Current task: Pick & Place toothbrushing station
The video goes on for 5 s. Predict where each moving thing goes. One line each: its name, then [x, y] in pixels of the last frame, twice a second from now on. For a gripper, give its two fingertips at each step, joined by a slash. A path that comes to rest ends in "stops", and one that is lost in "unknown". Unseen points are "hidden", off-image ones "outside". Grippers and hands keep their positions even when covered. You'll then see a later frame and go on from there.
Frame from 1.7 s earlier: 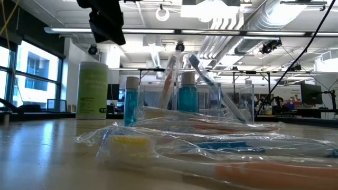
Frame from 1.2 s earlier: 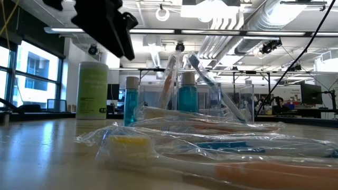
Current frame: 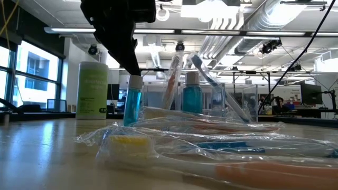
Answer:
robot's left gripper: [139, 78]/[138, 76] [140, 78]/[139, 76] [140, 75]/[139, 72] [137, 74]/[139, 69] [139, 73]/[141, 68] [138, 74]/[141, 70] [137, 74]/[140, 70] [136, 71]/[140, 68] [137, 87]/[141, 88] [138, 91]/[140, 92] [138, 90]/[139, 91]

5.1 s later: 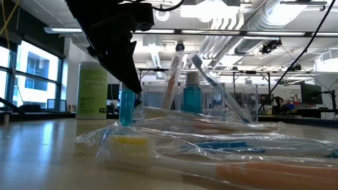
blue mouthwash bottle: [127, 101] [127, 79] [141, 28] [155, 11] hidden hidden [214, 10] [207, 41] [201, 71] [199, 84] [196, 98]
blue mouthwash bottle: [192, 99] [192, 99] [192, 99] [192, 99] [192, 99] [192, 99] [192, 99] [192, 99] [192, 99] [187, 99] [182, 100]
robot's left gripper: [138, 90]/[139, 91] [139, 63]/[141, 61] [151, 15]/[154, 8] outside outside outside [214, 9]/outside [209, 25]/[212, 19] [205, 57]/[209, 53] [197, 64]/[203, 60] [202, 55]/[208, 48]

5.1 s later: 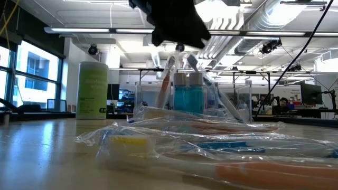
wrapped orange toothbrush: [206, 127] [206, 127] [206, 127] [207, 127] [208, 128] [205, 124] [220, 68] hidden [133, 13] [129, 27] [138, 31]
robot's left gripper: [204, 44]/[209, 37] [169, 21]/[167, 2] [164, 82]/[163, 75] [166, 109]/[169, 107] [164, 124]/[167, 124] [164, 120]/[164, 120] outside outside outside [126, 5]/[126, 4] outside

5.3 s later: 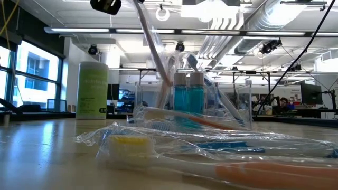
wrapped orange toothbrush: [148, 35] [146, 39] [144, 43] [144, 56] [144, 72] [144, 86] stops
robot's left gripper: [141, 2]/[141, 2] outside [142, 8]/[142, 8] [142, 28]/[142, 28] [147, 39]/[147, 39] [148, 48]/[151, 45] [182, 25]/[186, 17] [152, 16]/[156, 7] [110, 23]/[110, 19] [97, 41]/[98, 41] [98, 62]/[99, 61]
robot's right gripper: outside outside outside outside outside outside outside [294, 41]/[280, 41] [276, 81]/[280, 76] [263, 101]/[263, 96] [249, 95]/[250, 89]

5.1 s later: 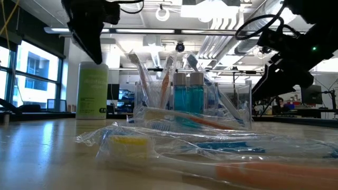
wrapped orange and white toothbrush: hidden hidden hidden hidden [218, 105] [231, 55] [243, 27] [236, 34] [230, 59] [226, 73] [224, 77]
robot's left gripper: [101, 63]/[102, 62] [96, 82]/[95, 80] [95, 90]/[92, 86] [103, 107]/[102, 105] [107, 126]/[107, 125] stops
robot's right gripper: [250, 98]/[250, 92] [247, 110]/[245, 103] [244, 114]/[242, 108] [241, 110]/[241, 109] [243, 92]/[243, 92] [251, 23]/[251, 23] outside outside [236, 15]/[236, 15] [226, 28]/[226, 27] [225, 32]/[226, 26]

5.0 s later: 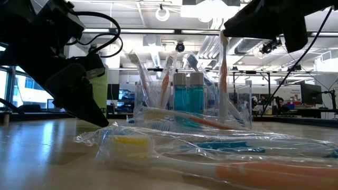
wrapped orange and white toothbrush: [223, 77] [238, 77] [246, 78] stops
robot's right gripper: [225, 32]/[227, 26] outside outside outside [328, 101]/[315, 100] [289, 116]/[286, 111] [283, 112]/[282, 109] [269, 110]/[272, 108] [262, 116]/[265, 113] [254, 117]/[255, 114] [252, 117]/[253, 114]

